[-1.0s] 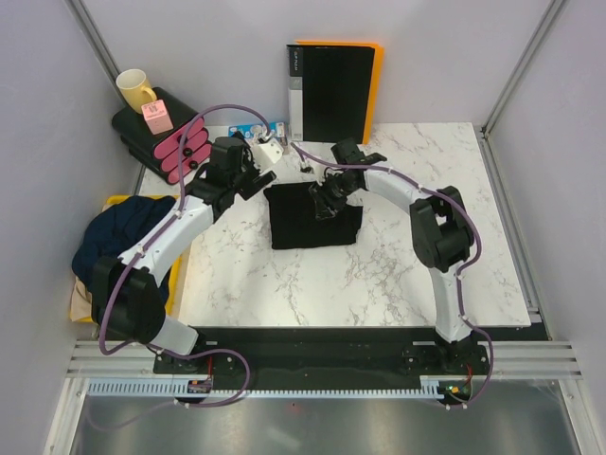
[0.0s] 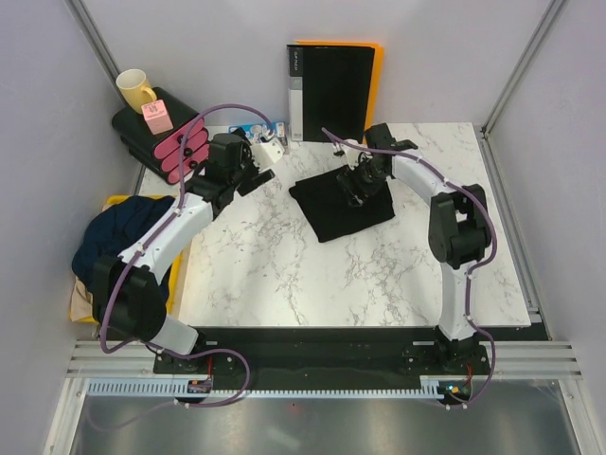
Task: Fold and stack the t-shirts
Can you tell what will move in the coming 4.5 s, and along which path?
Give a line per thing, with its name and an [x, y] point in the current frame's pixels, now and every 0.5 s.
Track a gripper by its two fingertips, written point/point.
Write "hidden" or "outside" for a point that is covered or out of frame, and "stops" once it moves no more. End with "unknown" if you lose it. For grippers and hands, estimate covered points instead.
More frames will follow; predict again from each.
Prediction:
folded black t-shirt: [342, 201] [342, 201] [342, 201] [342, 201] [348, 196] [393, 175] [431, 168] [452, 168] [458, 169] [458, 169]
robot's left gripper: [228, 147]/[249, 174] [230, 143]/[249, 172] [233, 137]/[250, 166] [235, 138]/[252, 167] [237, 140]/[252, 169] [240, 141]/[254, 170] [243, 141]/[257, 171] [244, 141]/[258, 171] [245, 140]/[258, 171] [250, 142]/[268, 172]
robot's right gripper: [351, 204]/[364, 191] [385, 193]/[400, 189] [374, 197]/[385, 197] [372, 204]/[375, 204] [379, 200]/[379, 200] [430, 182]/[430, 182] [468, 177]/[468, 177] [490, 174]/[490, 174] [484, 182]/[511, 175] [476, 155]/[510, 148]

